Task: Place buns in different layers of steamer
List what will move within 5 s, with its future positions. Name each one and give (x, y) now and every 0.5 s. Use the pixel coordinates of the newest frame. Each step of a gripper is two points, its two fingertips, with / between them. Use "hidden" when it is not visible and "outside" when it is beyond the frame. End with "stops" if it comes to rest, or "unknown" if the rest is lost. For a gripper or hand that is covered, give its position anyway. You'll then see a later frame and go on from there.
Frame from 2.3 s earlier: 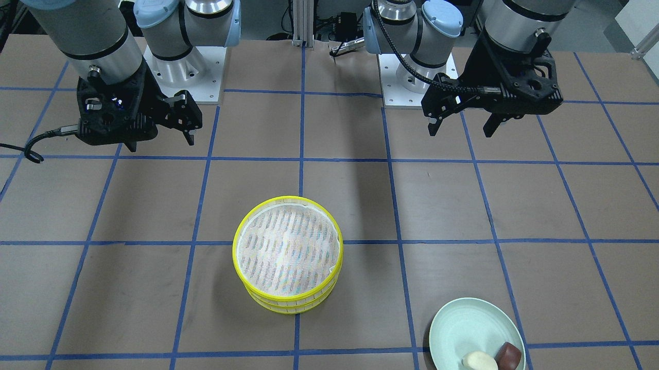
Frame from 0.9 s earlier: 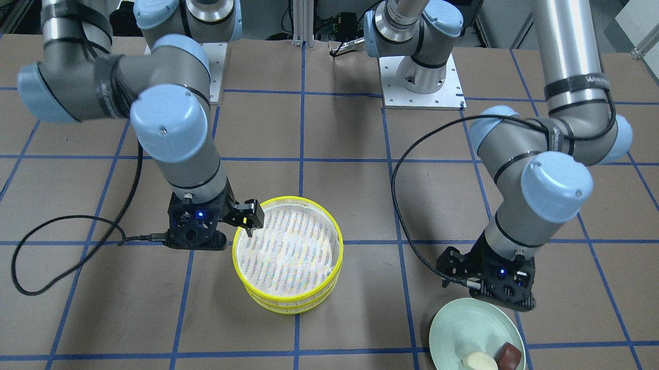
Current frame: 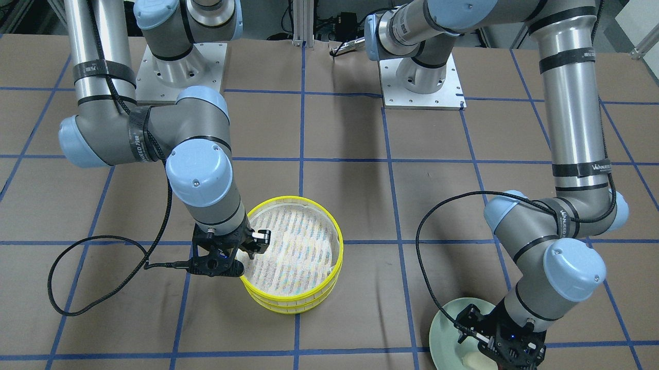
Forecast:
yellow-rimmed steamer tray: (287, 252) (275, 250) (240, 246) (199, 241) (157, 236) (150, 235) (149, 235) (149, 235) (172, 240) (221, 251) (259, 259)
white bun: (479, 362) (479, 362) (461, 352) (439, 340) (416, 328) (355, 302) (294, 277) (266, 270) (250, 266) hidden hidden
robot's left gripper: (502, 366)/(461, 341) outside/(455, 346) outside/(458, 353) (481, 363)/(471, 357) (434, 331)/(428, 329) (336, 292)/(331, 291) (291, 273)/(286, 272) (296, 267)/(268, 264) (343, 281)/(299, 276) (464, 317)/(417, 306) (538, 335)/(491, 316)
robot's right gripper: (253, 255)/(228, 253) (231, 250)/(227, 250) (164, 235)/(160, 235) (105, 238)/(101, 238) (96, 240)/(91, 240) (96, 240)/(91, 240) (94, 240)/(90, 240) (94, 239)/(89, 239) (100, 238)/(95, 239) (157, 240)/(152, 240) (211, 252)/(207, 252)

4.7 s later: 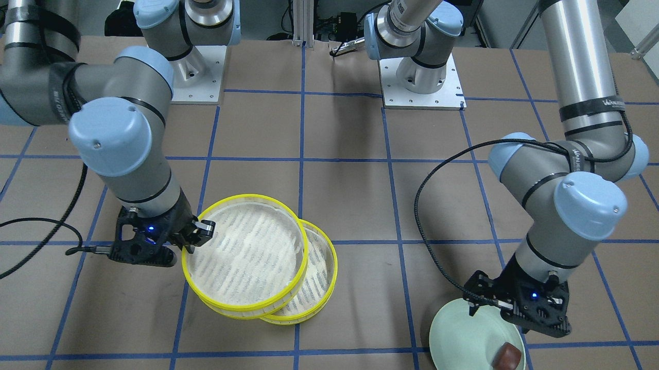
yellow-rimmed steamer tray: (245, 256) (272, 261) (281, 261) stops
brown bun: (508, 357) (508, 357) (508, 357) (505, 357) (502, 357) (501, 357) (504, 354) (470, 337) (386, 302) (301, 266) (286, 255)
robot's left gripper: (516, 328)/(468, 313) (539, 344)/(494, 321) (529, 366)/(486, 341) (518, 369)/(477, 345) (512, 367)/(482, 349) (509, 362)/(498, 356) (509, 354)/(502, 351) (461, 332)/(455, 331) (354, 294)/(348, 294) (288, 261)/(282, 261) (291, 250)/(263, 254)
robot's right gripper: (187, 247)/(183, 247) (225, 253)/(221, 253) (234, 253)/(230, 252) (232, 254)/(228, 253) (233, 252)/(229, 251) (234, 251)/(229, 250) (237, 250)/(197, 251) (187, 188)/(134, 187) (192, 147)/(139, 146) (193, 150)/(141, 148) (194, 152)/(142, 151)

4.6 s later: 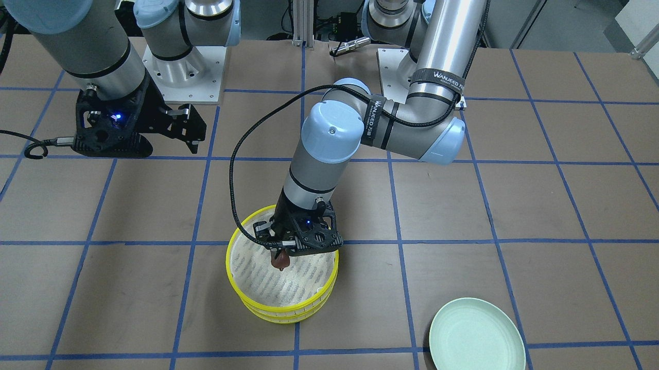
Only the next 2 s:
brown bun: (280, 257) (289, 254) stops
robot's left gripper: (283, 256)/(276, 257) (295, 249)/(259, 253) (311, 252)/(266, 255) (391, 255)/(345, 254) (472, 204)/(421, 205)

